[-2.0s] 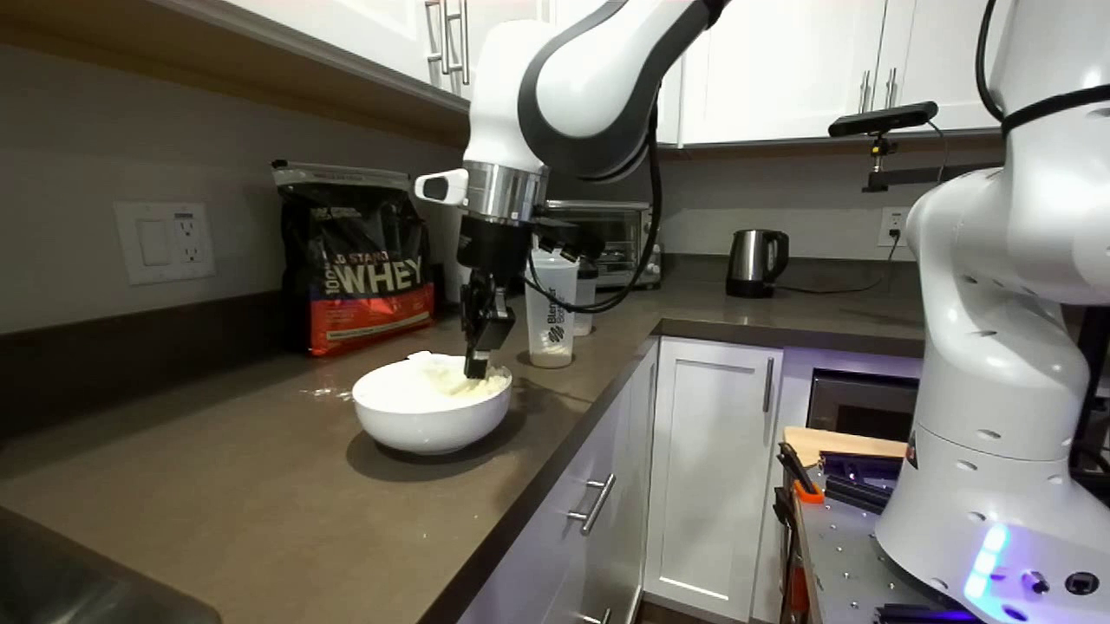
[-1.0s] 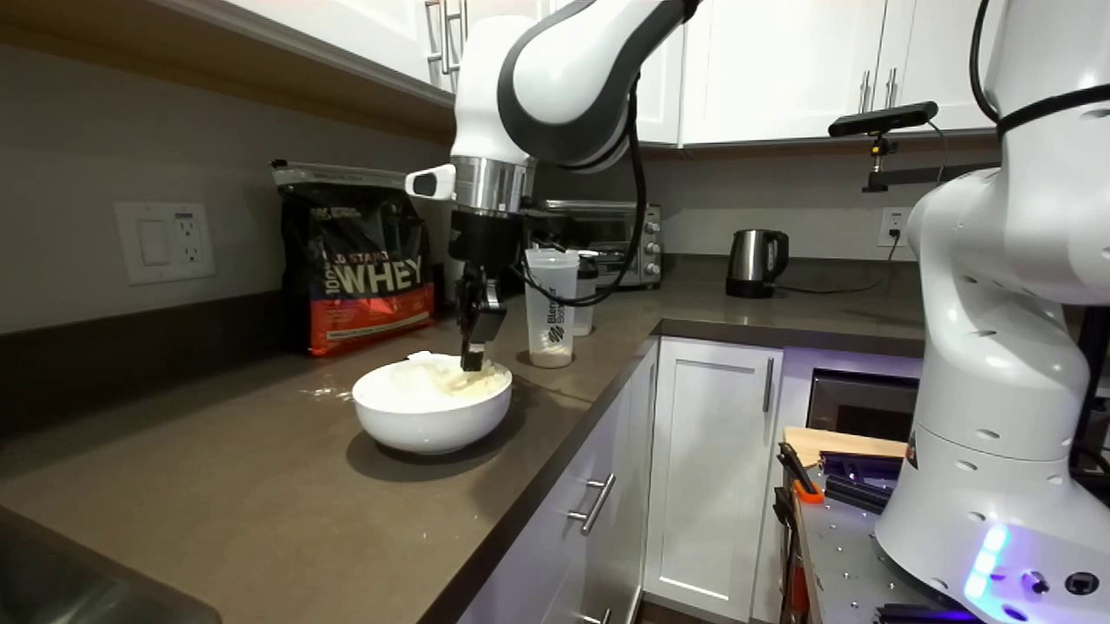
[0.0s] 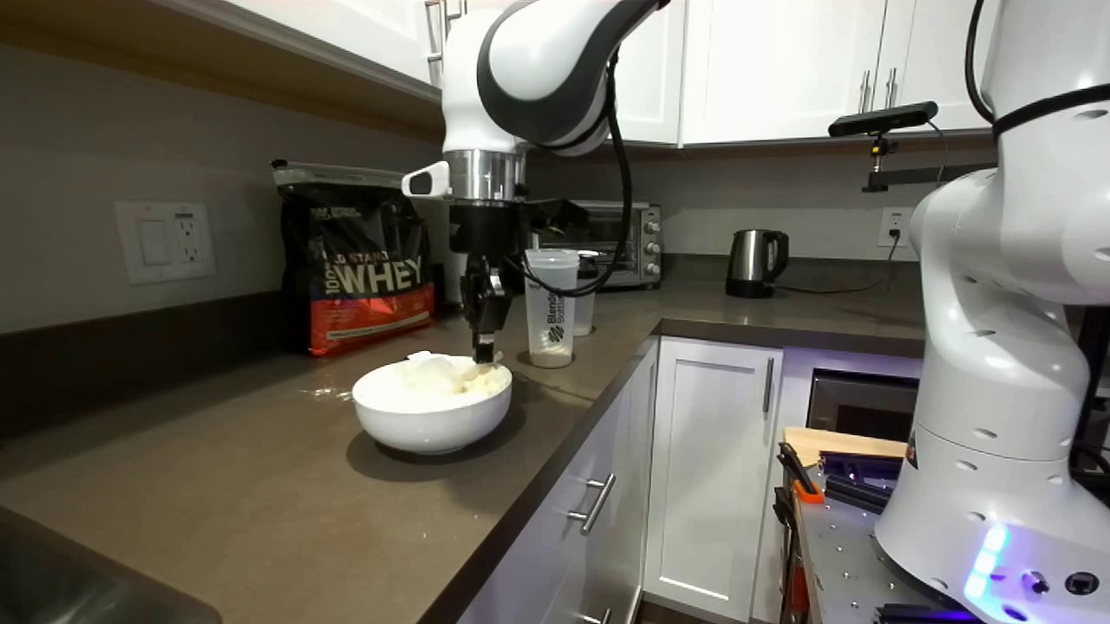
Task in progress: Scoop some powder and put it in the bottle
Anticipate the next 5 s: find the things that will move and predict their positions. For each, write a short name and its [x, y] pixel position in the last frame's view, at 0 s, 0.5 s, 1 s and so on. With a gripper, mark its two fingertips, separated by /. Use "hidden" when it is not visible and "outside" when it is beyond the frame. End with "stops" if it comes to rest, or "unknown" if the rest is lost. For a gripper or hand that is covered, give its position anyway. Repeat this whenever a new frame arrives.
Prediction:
translucent plastic scoop: [446, 374] [447, 372] [449, 368] [449, 366] [445, 367] [441, 367] [444, 353] [444, 340] [441, 339] [431, 336] [421, 333]
gripper: [483, 362]/[484, 363] [484, 359]/[484, 359] [486, 353]/[486, 354] [489, 348]/[489, 348] [482, 346]/[483, 346] [475, 349]/[475, 349] [479, 332]/[479, 332] [480, 317]/[480, 317] [477, 321]/[477, 321] [469, 330]/[469, 329] [457, 312]/[457, 311]

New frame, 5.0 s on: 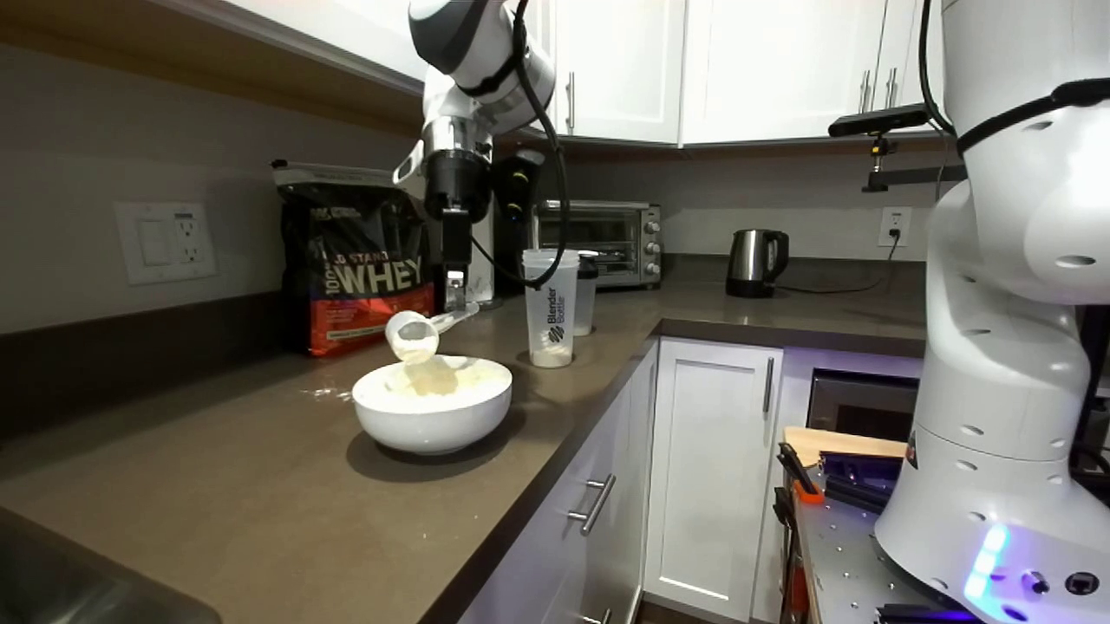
translucent plastic scoop: [421, 333] [419, 315] [432, 307] [462, 285] [470, 268] [467, 249] [470, 230] [480, 221] [498, 217] [516, 213] [534, 218]
gripper: [457, 312]/[457, 311] [454, 296]/[454, 295] [468, 291]/[468, 290] [500, 268]/[500, 267] [509, 257]/[509, 256] [505, 235]/[505, 234] [505, 220]/[505, 219] [513, 214]/[512, 213] [521, 211]/[521, 210] [541, 208]/[541, 207] [565, 208]/[565, 207]

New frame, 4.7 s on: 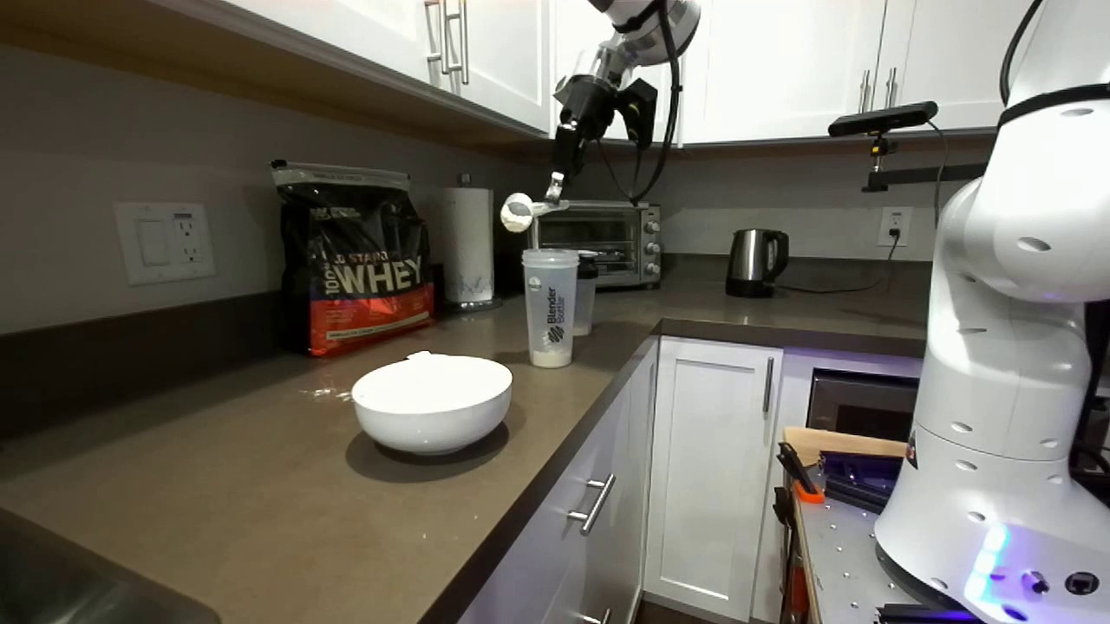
translucent plastic scoop: [524, 211] [542, 223] [551, 229] [555, 231] [554, 237] [553, 241] [552, 234] [548, 221] [532, 215] [498, 223] [460, 265]
gripper: [552, 205]/[552, 204] [570, 214]/[569, 214] [585, 226]/[585, 225] [581, 225]/[581, 224] [577, 233]/[577, 233] [579, 234]/[578, 234] [578, 227]/[577, 227] [575, 216]/[575, 215] [563, 209]/[563, 209] [532, 216]/[532, 216] [497, 255]/[497, 255]

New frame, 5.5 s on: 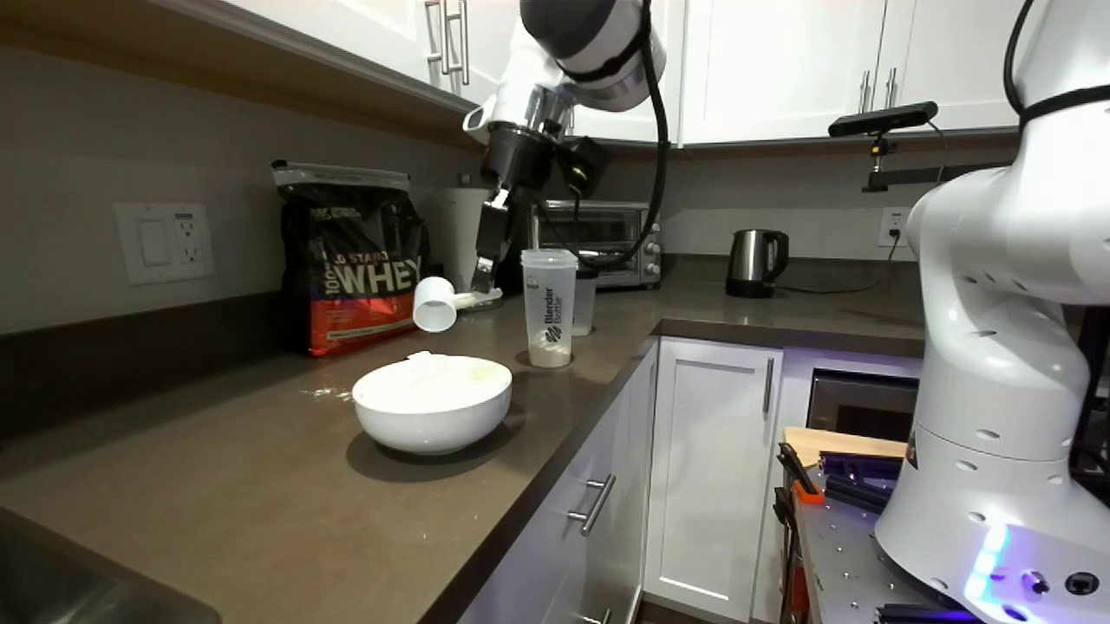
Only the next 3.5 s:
translucent plastic scoop: [444, 303] [440, 337] [439, 366] [445, 377] stops
gripper: [480, 294]/[479, 294] [472, 328]/[471, 328] [476, 353]/[475, 353] [485, 368]/[485, 369] [488, 370]/[488, 370] [490, 371]/[490, 376] [486, 346]/[489, 357] [489, 303]/[496, 319]

